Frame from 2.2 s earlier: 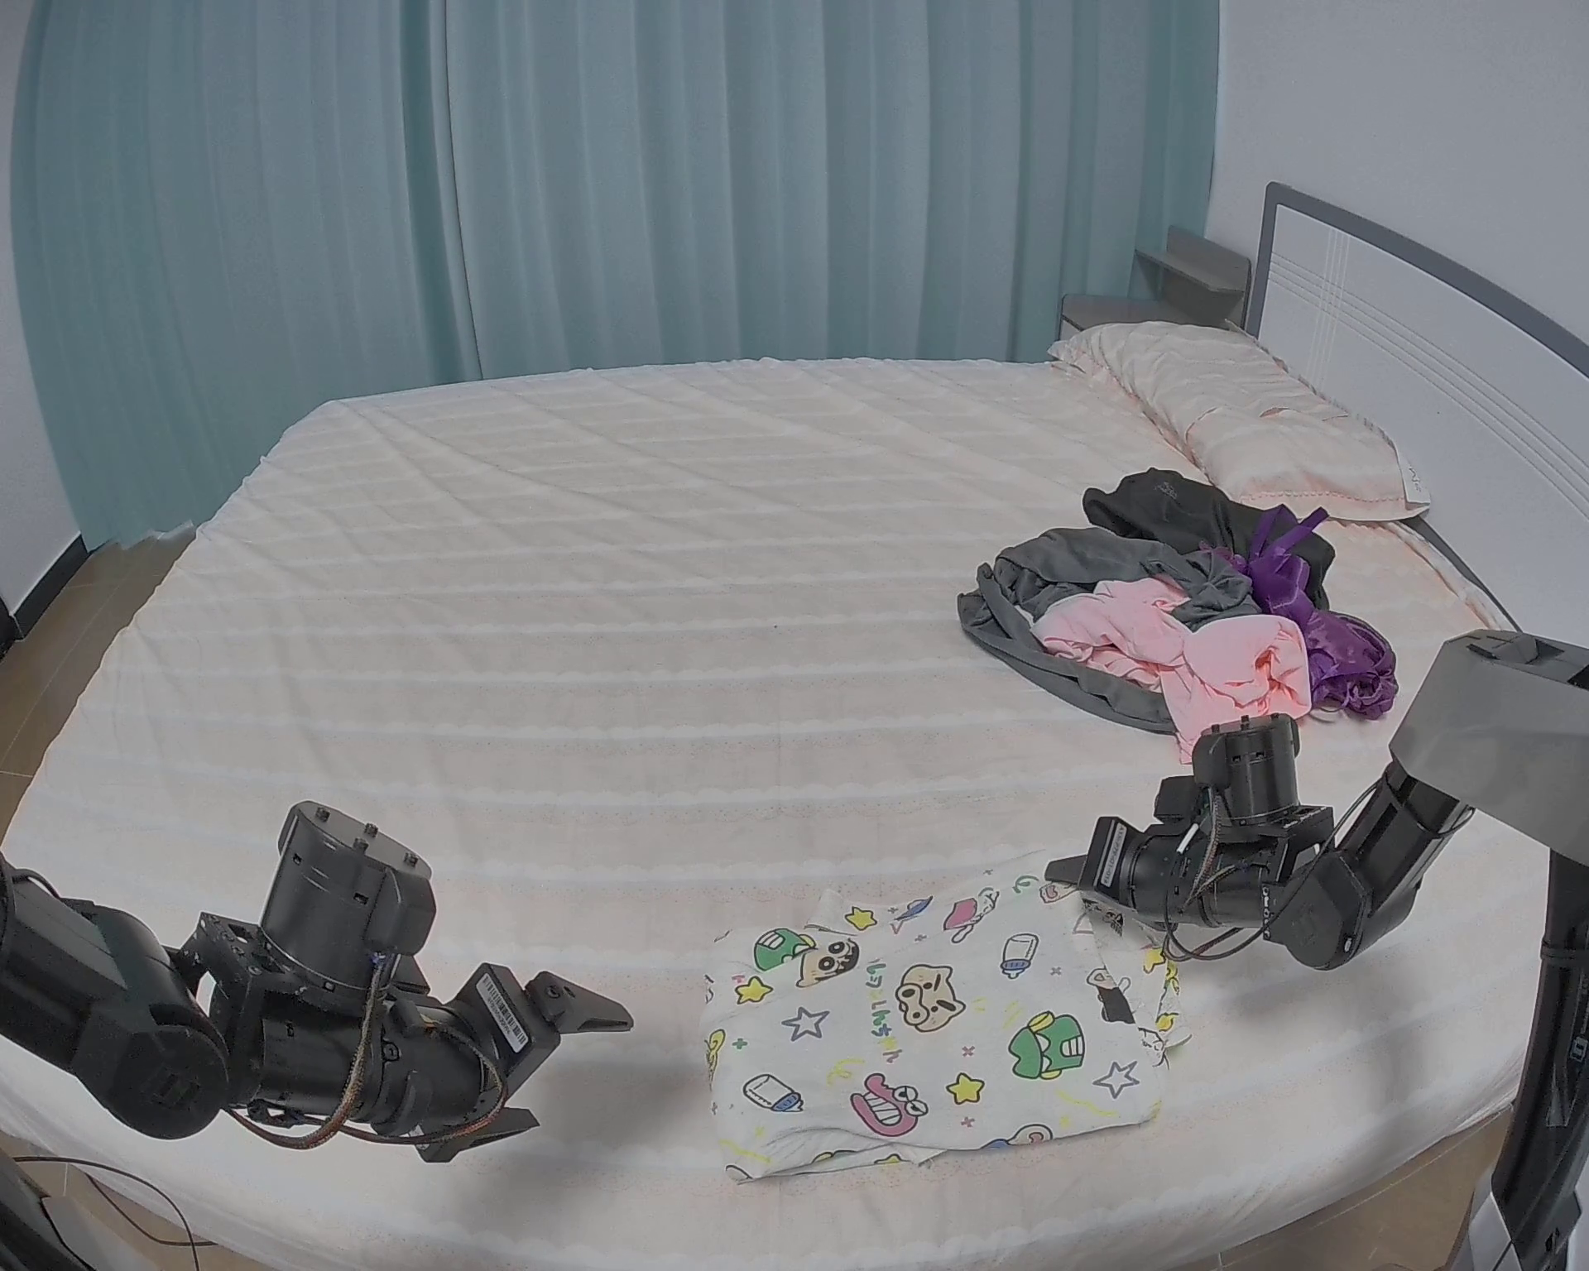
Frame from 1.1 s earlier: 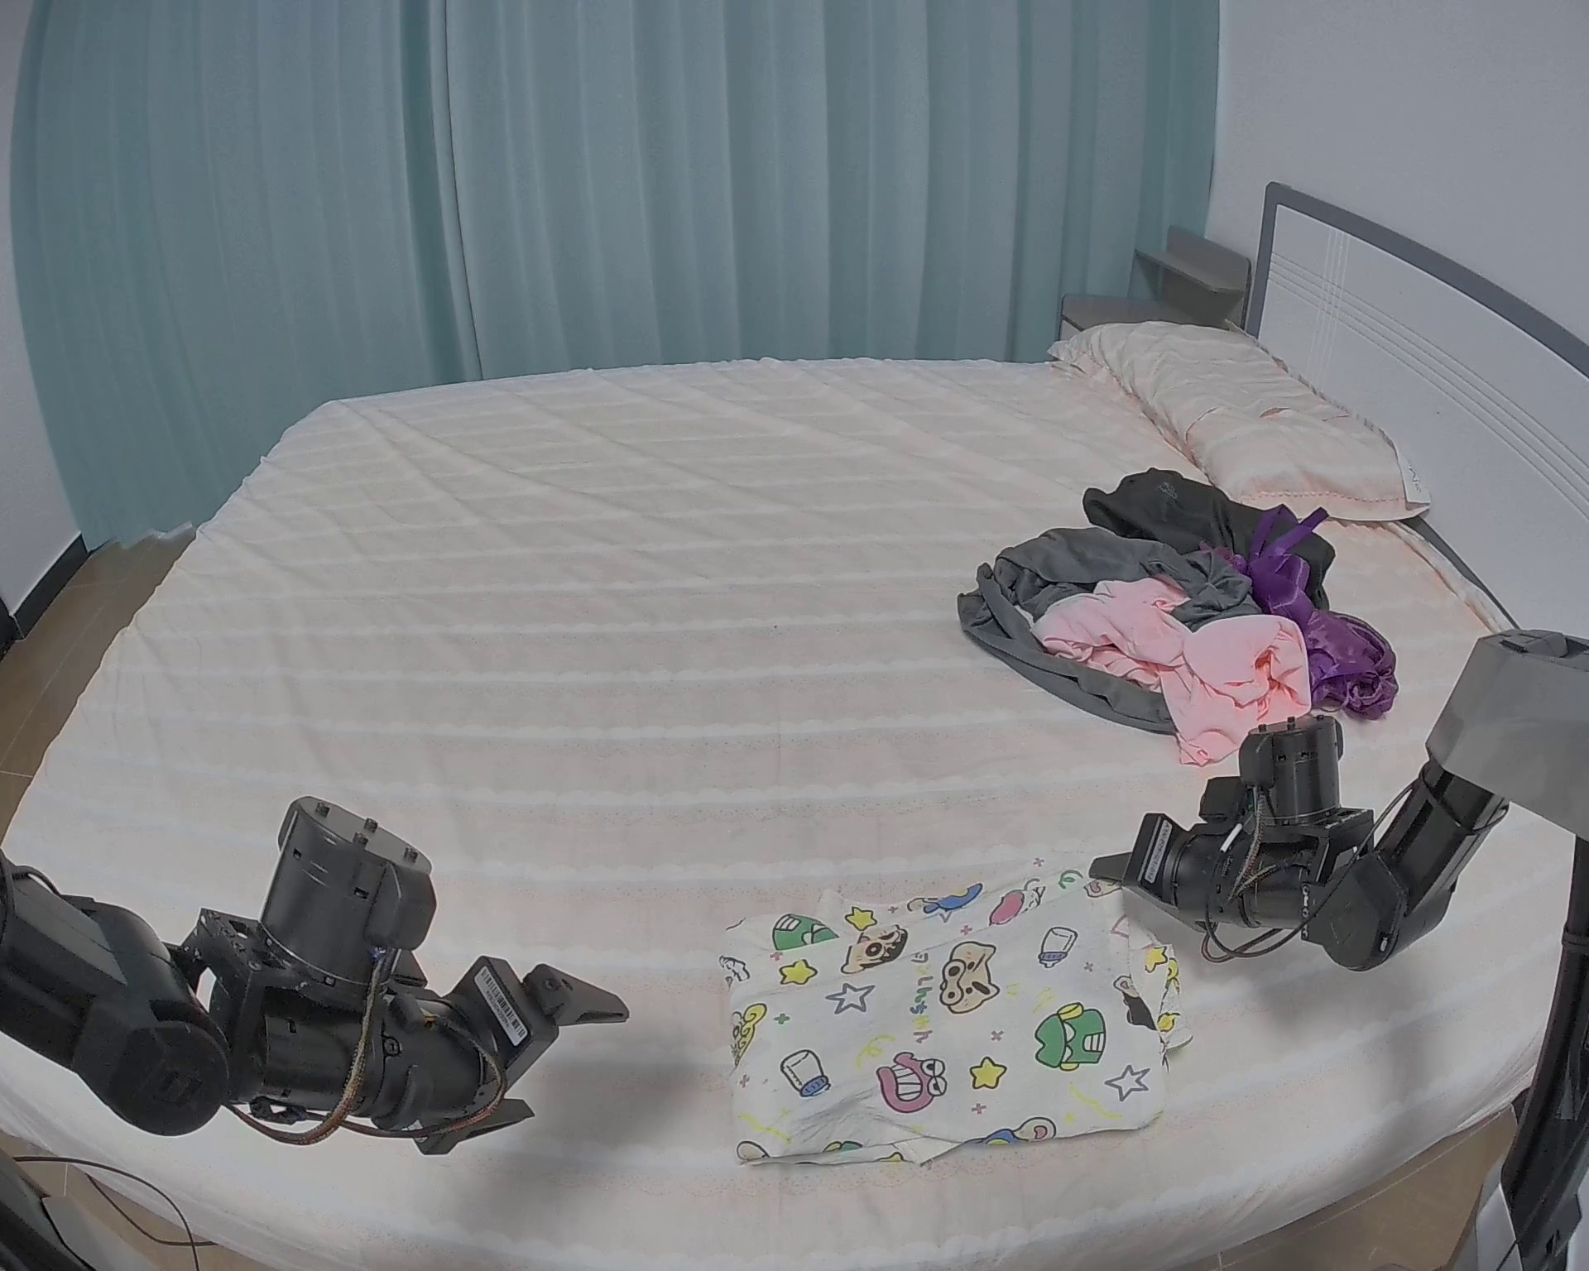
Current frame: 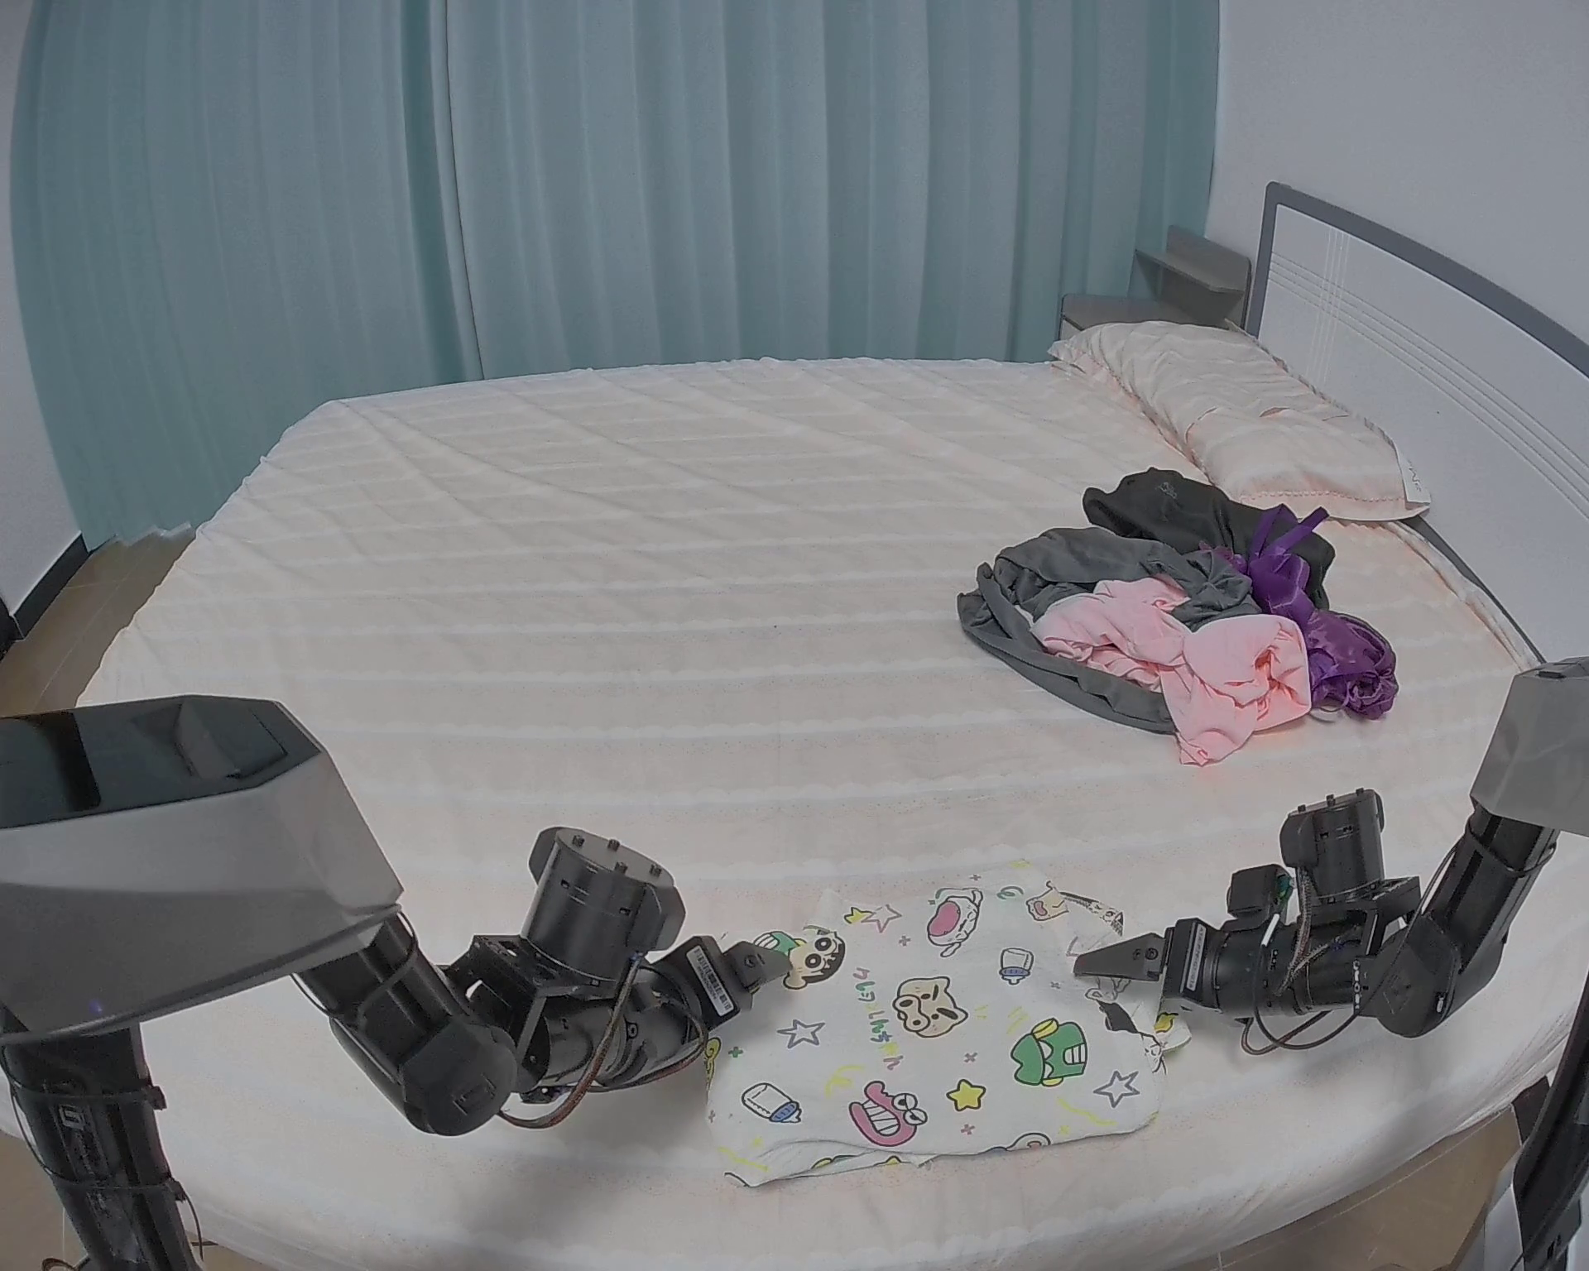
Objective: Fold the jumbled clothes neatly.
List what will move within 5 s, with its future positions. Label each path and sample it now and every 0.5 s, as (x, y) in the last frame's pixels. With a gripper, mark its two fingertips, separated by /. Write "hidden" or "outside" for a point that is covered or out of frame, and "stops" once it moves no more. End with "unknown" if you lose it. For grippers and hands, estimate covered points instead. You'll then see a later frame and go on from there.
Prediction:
white cartoon-print garment: (936, 1028) (934, 1028) (935, 1028) (939, 1029) (941, 1027) (944, 1021) (952, 1012) (962, 1005) (953, 1013) (943, 1024) (943, 1031)
robot's left gripper: (679, 1027)/(781, 965) (725, 1042)/(830, 985) (740, 1051)/(848, 996) (753, 1055)/(862, 1001) (799, 1032)/(813, 1024) (804, 1014)/(817, 1005) (817, 1000)/(831, 991) (825, 988)/(838, 979) (813, 991)/(827, 982) (716, 1044)/(825, 978) (662, 1001)/(765, 924)
robot's right gripper: (1079, 964)/(1151, 995) (1040, 987)/(1115, 1012) (1066, 948)/(1132, 985) (1036, 984)/(1102, 1018) (1063, 1002)/(1068, 1006) (1074, 986)/(1080, 989) (1087, 971)/(1092, 975) (1096, 959)/(1101, 963) (1100, 955)/(1106, 959) (1083, 974)/(1148, 1006) (1102, 1070)/(1171, 1072)

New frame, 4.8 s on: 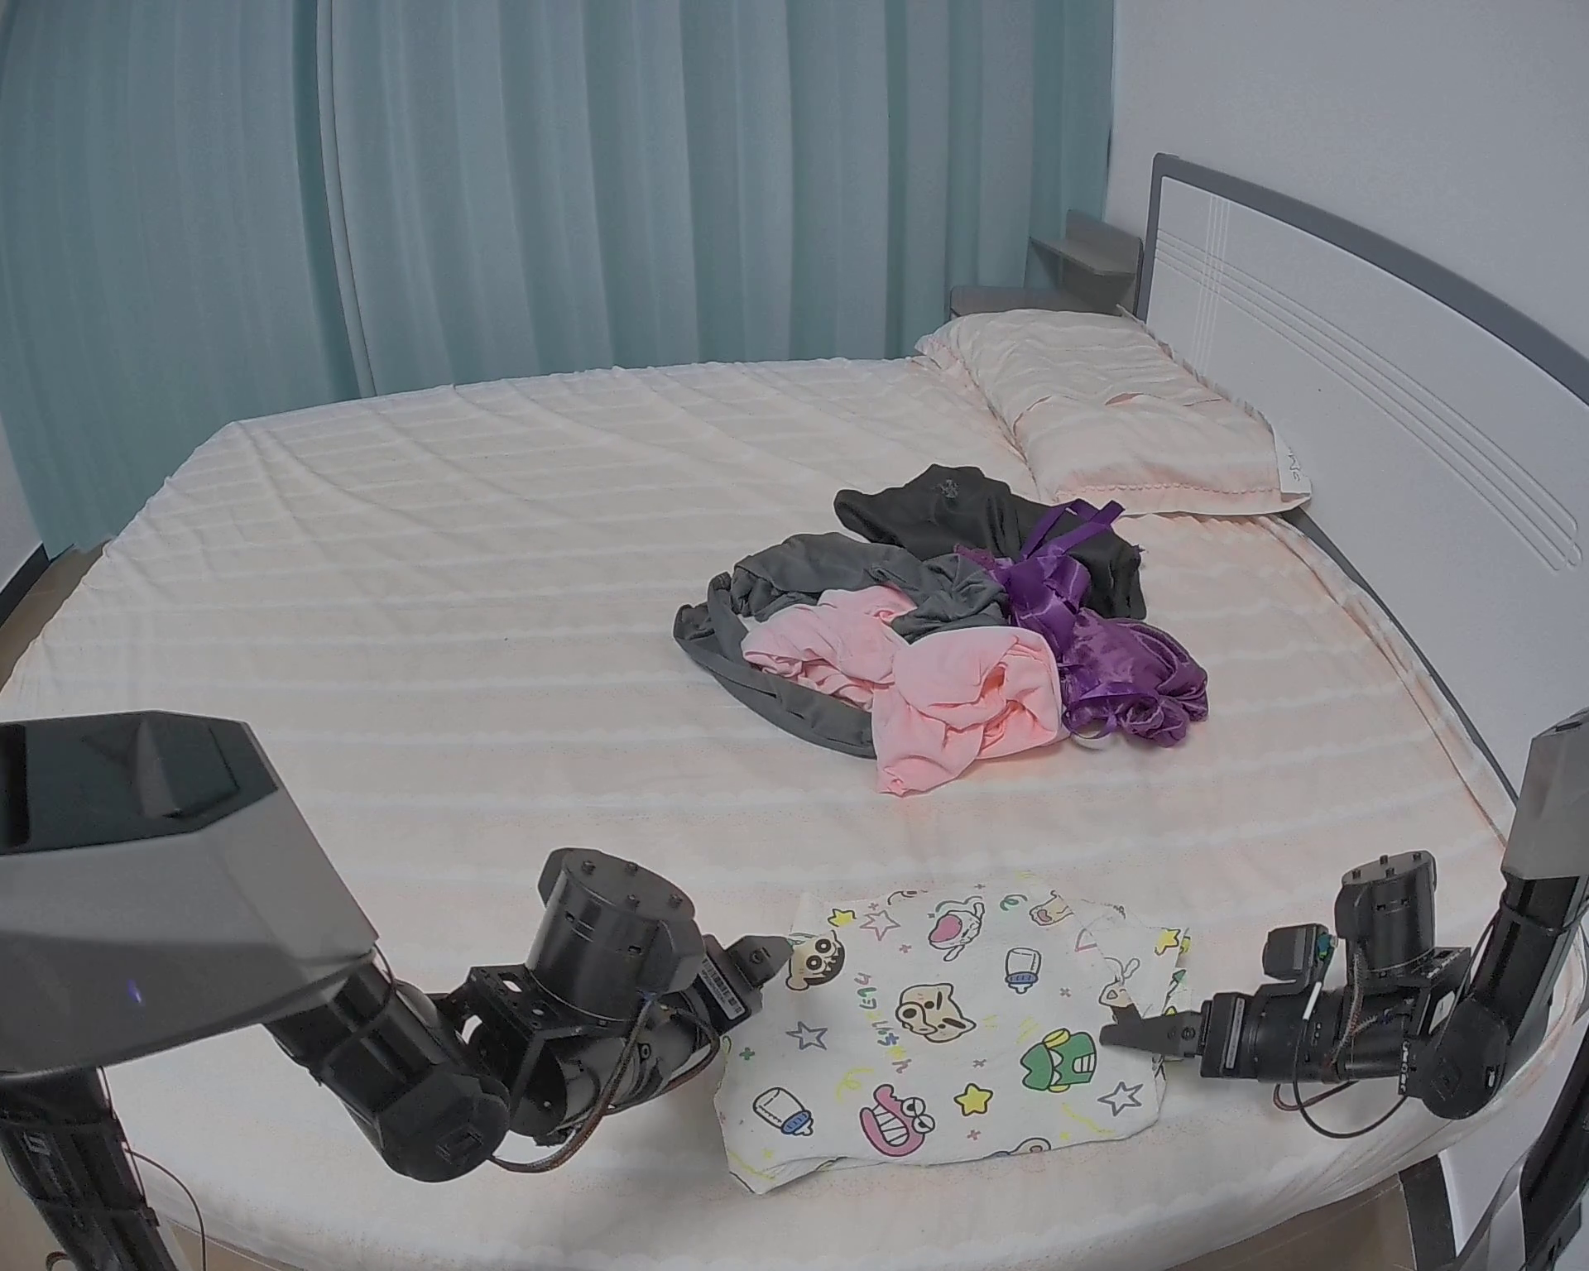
robot's left gripper: (675, 1021)/(780, 948) (657, 980)/(758, 898) (701, 925)/(800, 833) (727, 996)/(829, 913) (736, 1031)/(839, 959) (736, 992)/(844, 908) (741, 1079)/(855, 1013) (671, 944)/(785, 869) (304, 750)/(428, 676) (46, 796)/(132, 737) outside
robot's right gripper: (1106, 1032)/(1176, 1042) (1131, 1097)/(1137, 1097) (1136, 1118)/(1159, 1117) (1144, 1012)/(1210, 1017) (1115, 891)/(1171, 929) (1085, 894)/(1140, 942) (1079, 914)/(1137, 963) (1138, 838)/(1190, 890) (1321, 807)/(1370, 830) (1425, 985)/(1473, 967) (1478, 1061)/(1532, 1022)

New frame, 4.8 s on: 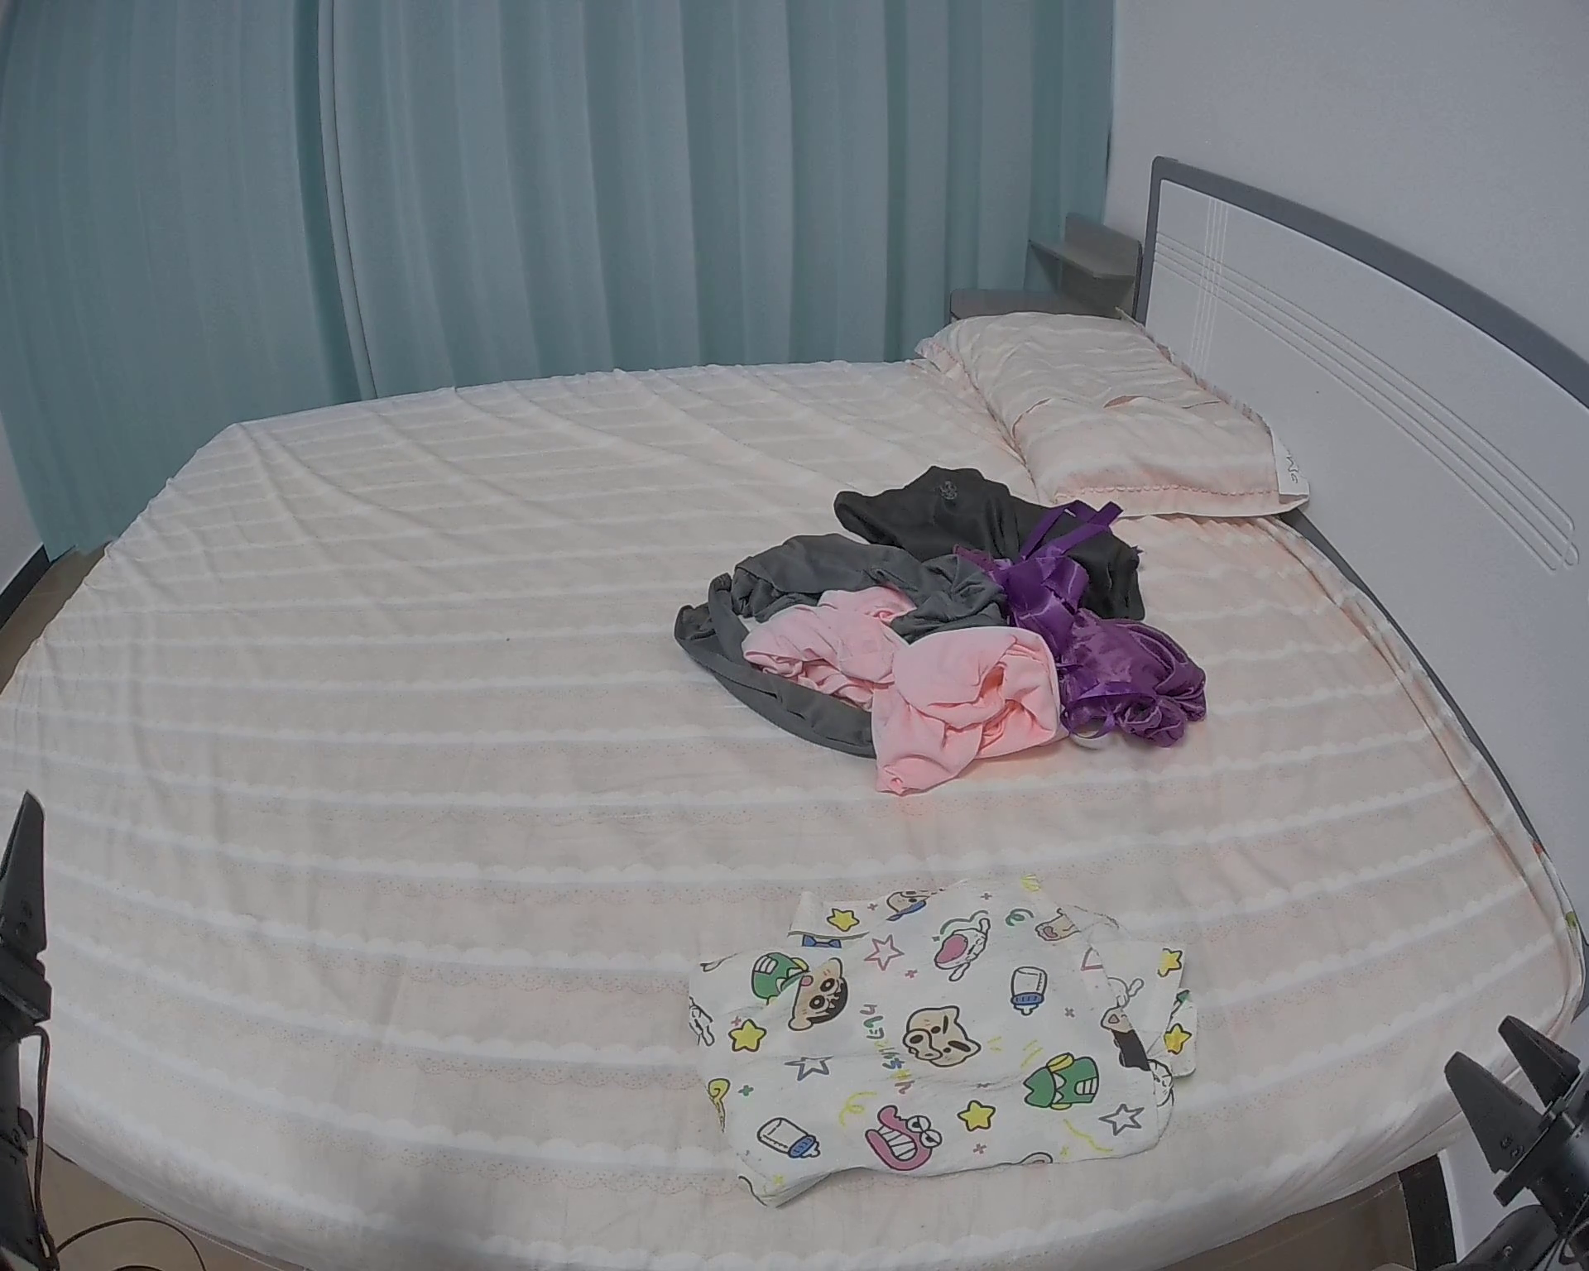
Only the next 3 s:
robot's left gripper: outside/(34, 809) outside outside (63, 1042)/(173, 1107) (8, 1042)/(107, 1062) (72, 1057)/(182, 1114) (72, 1057)/(182, 1114)
robot's right gripper: (1457, 1056)/(1506, 1023) (1494, 1065)/(1562, 1010) (1467, 1100)/(1561, 1016) (1481, 1084)/(1568, 1021) stops

